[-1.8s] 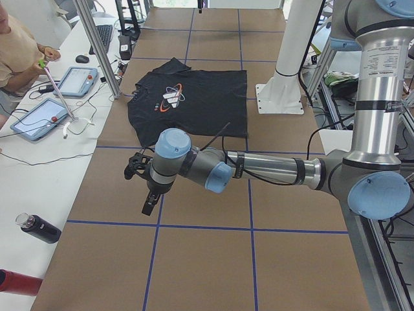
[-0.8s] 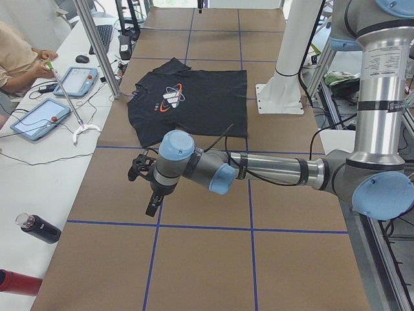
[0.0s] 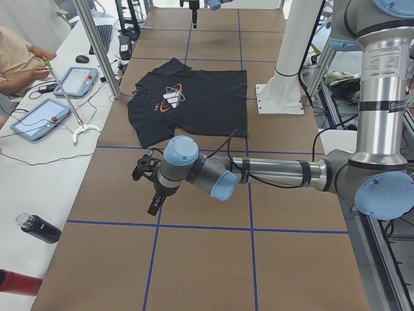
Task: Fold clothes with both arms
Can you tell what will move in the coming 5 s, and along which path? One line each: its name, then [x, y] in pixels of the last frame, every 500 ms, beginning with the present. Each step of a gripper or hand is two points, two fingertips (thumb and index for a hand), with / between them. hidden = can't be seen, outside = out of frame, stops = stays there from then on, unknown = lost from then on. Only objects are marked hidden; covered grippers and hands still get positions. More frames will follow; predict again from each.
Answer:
hand on the left: [47, 67]/[51, 71] [55, 59]/[60, 63] [62, 51]/[68, 55] [67, 46]/[73, 49] [57, 49]/[63, 52] [48, 53]/[52, 55] [48, 53]/[53, 55] [49, 51]/[54, 53] [47, 51]/[52, 54] stops
hand on the right: [48, 58]/[54, 58] outside outside outside outside [45, 51]/[50, 53] [45, 51]/[51, 53] [45, 49]/[50, 49] [44, 50]/[49, 50] stops
robot's right gripper: [194, 30]/[195, 25] [180, 45]/[182, 40] [172, 52]/[175, 47] [173, 57]/[176, 52] [174, 59]/[176, 55] [173, 59]/[175, 55] [174, 57]/[174, 57] [170, 56]/[170, 56] [165, 65]/[165, 65] [165, 73]/[165, 73] [165, 76]/[166, 75]

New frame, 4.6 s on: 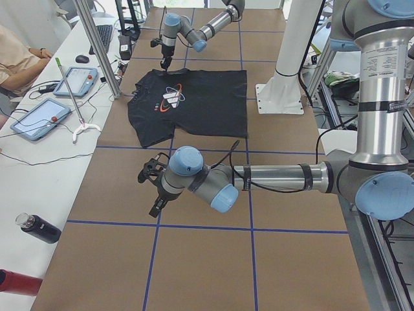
hand on the left: [44, 51]/[50, 55] [45, 51]/[51, 55] [45, 51]/[52, 54] [45, 51]/[52, 54] [45, 51]/[52, 54] [45, 51]/[52, 54] [45, 51]/[52, 54] outside outside outside [2, 11]/[0, 6]
robot's left gripper: [155, 212]/[167, 192] [154, 202]/[165, 182] [152, 159]/[161, 142] [149, 144]/[157, 130] [144, 149]/[151, 139] [143, 150]/[148, 144] [141, 149]/[145, 144] [140, 147]/[144, 141] [140, 149]/[144, 143] [142, 146]/[142, 145] [142, 141]/[142, 141]
robot's right gripper: [165, 74]/[165, 74] [165, 76]/[167, 74] [173, 70]/[178, 66] [186, 60]/[190, 57] stops

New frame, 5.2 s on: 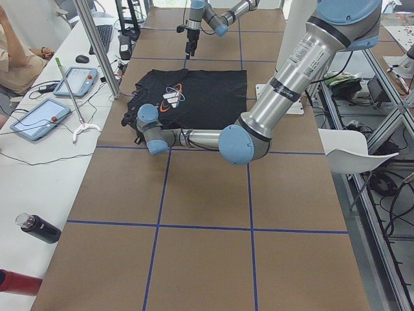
robot's left gripper: [143, 136]/[143, 136] [150, 112]/[150, 112] [153, 99]/[153, 99] [151, 99]/[151, 99] [151, 99]/[152, 95] [162, 104]/[166, 89] [169, 106]/[171, 91] [169, 109]/[172, 94] stops
robot's right gripper: [188, 59]/[192, 56] [188, 59]/[192, 57] [188, 60]/[192, 57] [188, 60]/[192, 57] [188, 60]/[193, 57] [199, 65]/[204, 62] [220, 69]/[226, 64] [234, 69]/[240, 65] [239, 72]/[245, 68] stops

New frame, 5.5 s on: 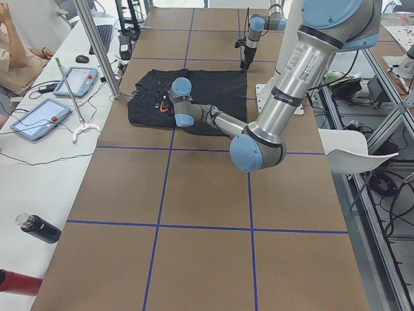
hand on the left: [6, 10]/[3, 5] [6, 10]/[3, 5] [6, 10]/[3, 5] [6, 10]/[3, 5] [6, 10]/[3, 5] [6, 10]/[3, 5] [19, 23]/[18, 19] [37, 42]/[40, 40] [47, 53]/[53, 51] stops
robot's left gripper: [169, 113]/[172, 97] [169, 113]/[172, 98] [169, 112]/[172, 97] [176, 112]/[175, 96] [203, 112]/[201, 97] [228, 125]/[225, 111] [239, 134]/[235, 122] [246, 136]/[242, 126] [246, 137]/[242, 129] [245, 138]/[243, 131] [245, 138]/[243, 133]

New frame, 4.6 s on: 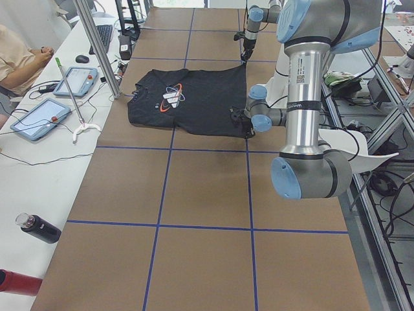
black printed T-shirt: [189, 102] [190, 102] [191, 102] [192, 102] [194, 101] [196, 100] [189, 101] [182, 102] [177, 102] stops
robot's left gripper: [245, 138]/[243, 132] [245, 138]/[243, 133] [245, 135]/[245, 134] [250, 130]/[250, 130] [257, 120]/[257, 120] [256, 108]/[256, 108] [234, 104]/[233, 104] [200, 108]/[200, 108] [181, 118]/[181, 118] [163, 119]/[163, 119] [152, 124]/[152, 124]
robot's right gripper: [244, 66]/[244, 66] [244, 66]/[244, 66] [244, 65]/[244, 65] [244, 64]/[244, 64] [250, 62]/[250, 62] [246, 61]/[246, 61] [225, 63]/[225, 63] [205, 55]/[205, 55] [193, 50]/[193, 50] [183, 53]/[183, 53] [176, 58]/[176, 58]

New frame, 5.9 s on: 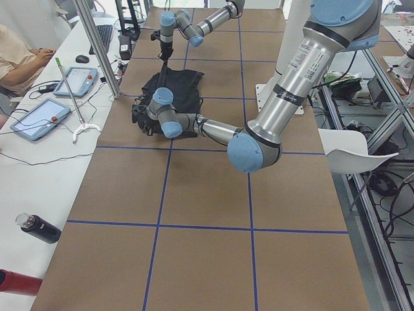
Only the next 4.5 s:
robot's left gripper: [145, 132]/[145, 132] [143, 129]/[143, 129] [143, 132]/[143, 125] [140, 130]/[140, 122] stops
robot's right gripper: [166, 64]/[166, 63] [166, 65]/[166, 65] [163, 66]/[167, 63] [172, 64]/[181, 62] [186, 67]/[195, 66] [191, 72]/[199, 70] [195, 71]/[202, 70] [197, 73]/[202, 72] [199, 73]/[202, 73] [201, 71]/[201, 71]

